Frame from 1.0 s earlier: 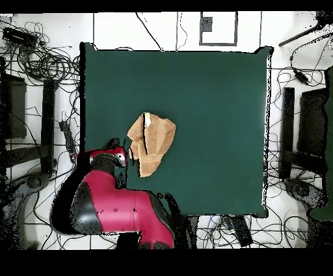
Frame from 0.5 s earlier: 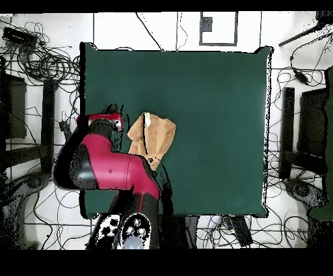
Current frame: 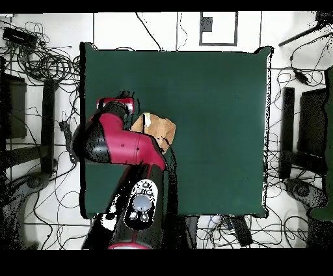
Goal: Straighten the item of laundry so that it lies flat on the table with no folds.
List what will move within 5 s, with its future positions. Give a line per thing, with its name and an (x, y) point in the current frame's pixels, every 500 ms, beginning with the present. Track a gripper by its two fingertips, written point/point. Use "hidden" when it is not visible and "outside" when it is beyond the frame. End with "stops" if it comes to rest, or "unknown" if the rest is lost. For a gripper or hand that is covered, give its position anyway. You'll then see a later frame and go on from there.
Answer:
gripper: (132, 90)/(132, 90) (169, 83)/(169, 83) (182, 75)/(182, 75) (162, 73)/(162, 73) (145, 77)/(145, 77) (147, 76)/(147, 76) (158, 71)/(158, 71) (166, 75)/(166, 75) (171, 79)/(171, 79) (165, 78)/(165, 78) (157, 79)/(157, 79)

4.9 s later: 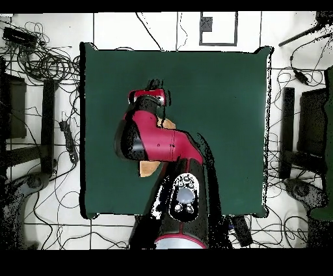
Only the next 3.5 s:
gripper: (159, 79)/(159, 79) (156, 79)/(156, 79) (155, 79)/(155, 79) (156, 79)/(156, 79) (150, 79)/(162, 78) (150, 78)/(162, 78) (154, 85)/(165, 85) (158, 93)/(168, 93)

